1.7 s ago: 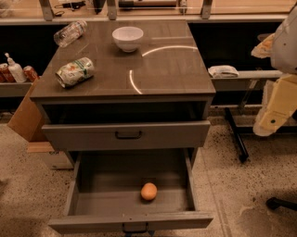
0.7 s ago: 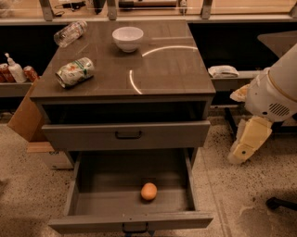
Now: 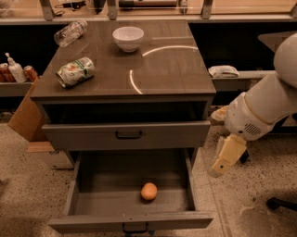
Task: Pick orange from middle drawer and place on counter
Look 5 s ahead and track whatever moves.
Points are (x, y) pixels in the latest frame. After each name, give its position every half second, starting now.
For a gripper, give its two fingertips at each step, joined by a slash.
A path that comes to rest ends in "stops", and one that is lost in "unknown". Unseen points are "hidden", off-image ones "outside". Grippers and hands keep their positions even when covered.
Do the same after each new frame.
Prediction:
robot gripper: (212, 174)/(212, 116) (183, 193)/(185, 142) (169, 202)/(174, 154) (163, 206)/(169, 159) (156, 210)/(165, 164) (145, 201)/(160, 154) (143, 199)/(160, 152) (144, 199)/(162, 154) (145, 198)/(162, 156) (134, 195)/(152, 156) (126, 198)/(143, 159)

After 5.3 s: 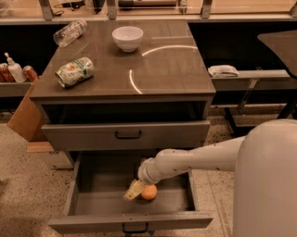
robot gripper: (126, 199)/(142, 159) (127, 200)/(143, 160) (132, 203)/(146, 164) (135, 202)/(147, 168) (137, 195)/(144, 176) (138, 194)/(143, 180) (137, 194)/(142, 181) (138, 194)/(142, 181) (138, 195)/(142, 182) (138, 204)/(145, 181) (137, 211)/(151, 172)

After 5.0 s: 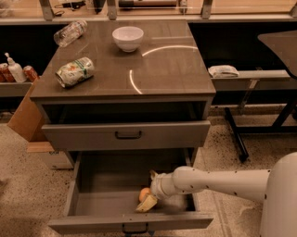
orange: (147, 195) (149, 195) (150, 194) (153, 191) (158, 184) (162, 179) (167, 174) (173, 155) (181, 135) (181, 130) (179, 107)
robot gripper: (137, 211)/(151, 172) (137, 204)/(144, 180) (138, 201)/(143, 186) (141, 197)/(145, 182) (147, 192)/(150, 175) (151, 186)/(154, 170) (155, 181)/(158, 164) (159, 163)/(163, 144) (166, 144)/(170, 123) (165, 139)/(169, 118) (163, 116)/(168, 95)

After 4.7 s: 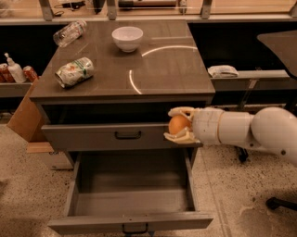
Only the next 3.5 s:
orange: (180, 126) (179, 98) (173, 79) (162, 66) (152, 62) (146, 61) (146, 62) (142, 64)
robot gripper: (164, 135)/(168, 114) (162, 107)/(167, 86) (156, 86)/(163, 65) (145, 71)/(154, 53) (136, 66)/(145, 50) (130, 68)/(142, 48) (128, 75)/(150, 42) (127, 81)/(155, 38)

